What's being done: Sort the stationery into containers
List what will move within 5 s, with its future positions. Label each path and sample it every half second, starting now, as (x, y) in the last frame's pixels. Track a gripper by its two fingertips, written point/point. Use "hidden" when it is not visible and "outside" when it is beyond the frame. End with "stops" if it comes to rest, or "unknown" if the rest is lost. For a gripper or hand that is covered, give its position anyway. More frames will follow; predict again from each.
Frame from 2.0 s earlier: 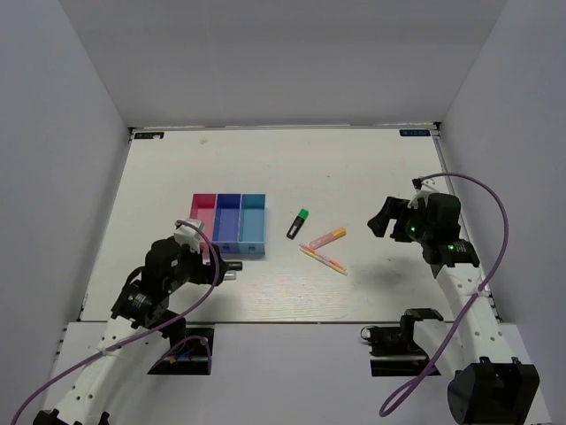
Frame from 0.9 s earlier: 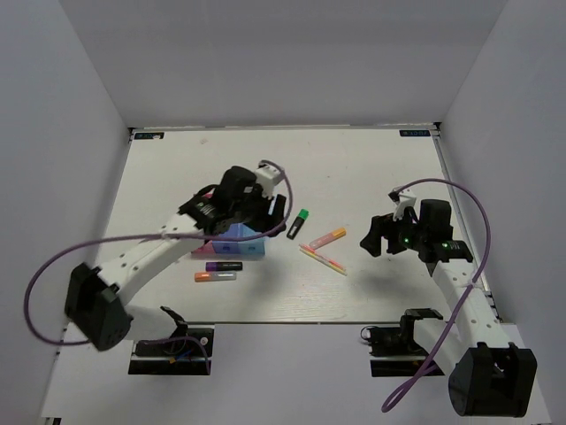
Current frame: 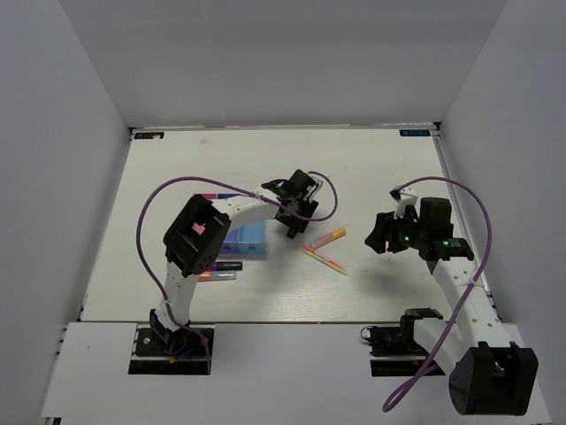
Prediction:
black highlighter with green cap: (297, 224) (296, 224) (263, 219) (209, 209) (209, 221) hidden hidden (210, 224) stops
black highlighter with purple cap: (224, 266) (224, 266) (224, 266) (224, 266) (224, 266) (224, 266) (224, 266) (224, 266) (224, 267) (225, 272) (233, 283)
grey marker with orange cap: (215, 276) (215, 276) (215, 276) (215, 276) (215, 276) (215, 276) (215, 276) (215, 276) (214, 277) (214, 283) (217, 298)
robot's left gripper: (289, 222)/(302, 230) (294, 224)/(300, 228) (272, 199)/(279, 202) (203, 208)/(210, 207) (195, 212)/(209, 211) (213, 218)/(213, 218) (236, 272)/(244, 280) (232, 258)/(242, 272) (231, 256)/(240, 269) (235, 265)/(240, 273) (245, 274)/(252, 286)

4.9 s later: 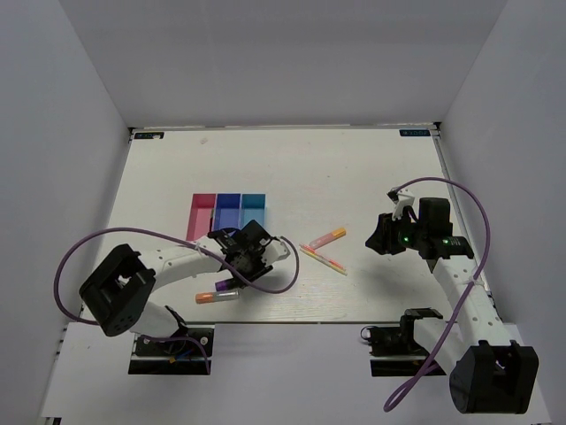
black highlighter with purple cap: (233, 282) (233, 284) (238, 267) (217, 230) (200, 219) (201, 227) (201, 228) (201, 228) (201, 228) hidden (201, 228)
grey marker with orange cap: (217, 297) (217, 301) (217, 303) (217, 303) (217, 303) (217, 303) (217, 303) (217, 303) (215, 304) (240, 247) (233, 209)
robot's left gripper: (244, 275)/(249, 284) (251, 278)/(254, 283) (260, 258)/(263, 264) (229, 209)/(235, 212) (202, 196)/(208, 198) (212, 199)/(212, 199) (230, 278)/(237, 292) (218, 297)/(224, 314) (217, 302)/(219, 307) (244, 258)/(248, 264) (230, 199)/(237, 202)

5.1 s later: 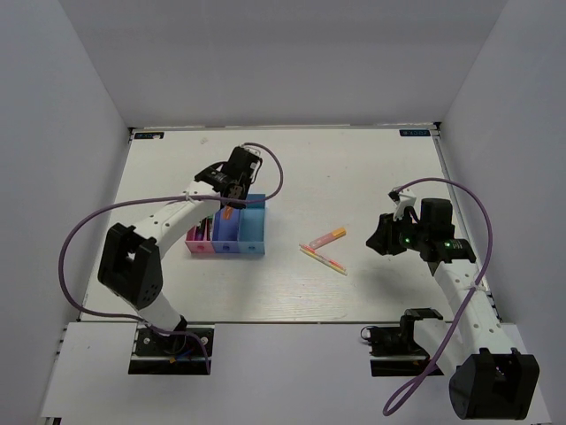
grey marker with orange cap: (231, 203) (224, 223) stops
pink marker with yellow-orange cap: (327, 238) (327, 238) (327, 238) (327, 238) (328, 238) (305, 214) (256, 205) (235, 212) (233, 222) stops
robot's left gripper: (229, 199)/(235, 201) (230, 198)/(230, 198) (207, 256)/(227, 262) (202, 266)/(224, 273) (198, 263)/(221, 268) (195, 261)/(218, 266) (192, 259)/(215, 264) (183, 256)/(207, 259) (182, 256)/(206, 258) (211, 260)/(211, 260) (215, 259)/(229, 264)
robot's right gripper: (367, 242)/(375, 239) (360, 245)/(373, 237) (350, 227)/(345, 211) (341, 237)/(333, 223) (339, 235)/(336, 231) (318, 217)/(318, 212) (260, 213)/(264, 210) (238, 220)/(244, 219) (231, 226)/(238, 226) (235, 221)/(235, 221) (309, 230)/(309, 230)

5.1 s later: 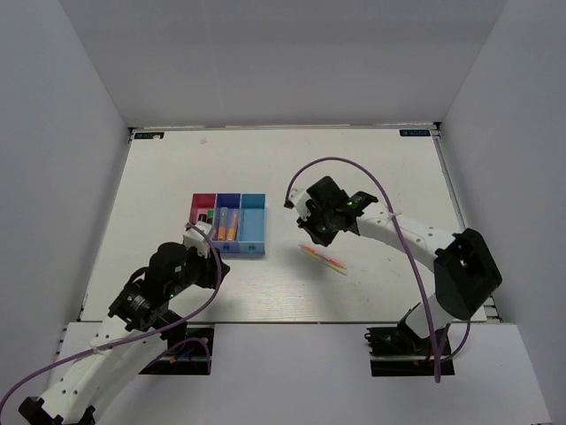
thin pink pen: (323, 257) (323, 257) (323, 257) (321, 254) (297, 234) (254, 204) (255, 211) (258, 219) (258, 224) stops
thin yellow pen: (324, 262) (324, 262) (323, 263) (323, 263) (324, 262) (324, 263) (324, 263) (324, 263) (324, 263) (322, 262) (290, 232)
robot's right gripper: (314, 241)/(315, 240) (317, 250)/(318, 247) (316, 254)/(319, 249) (317, 254)/(318, 253) (292, 220)/(292, 220) (250, 205)/(250, 205) (250, 203)/(257, 204) (266, 205)/(266, 205) (314, 257)/(320, 246) (314, 260)/(319, 252) (315, 256)/(315, 256)

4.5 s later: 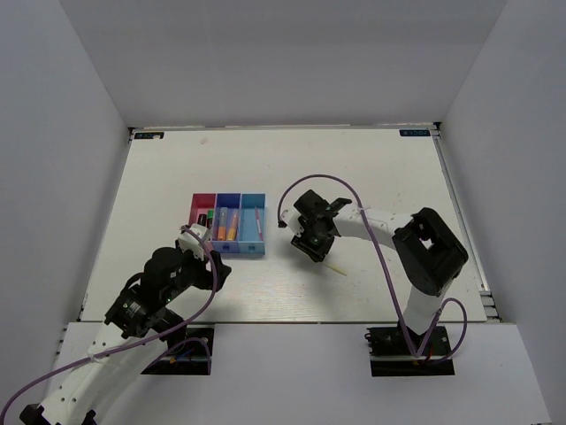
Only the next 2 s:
thin yellow pen: (324, 263) (292, 234) (260, 204) (251, 212) (249, 208)
robot's right gripper: (315, 260)/(319, 252) (315, 256)/(315, 256) (255, 196)/(255, 196) (246, 207)/(246, 207) (243, 197)/(243, 197)

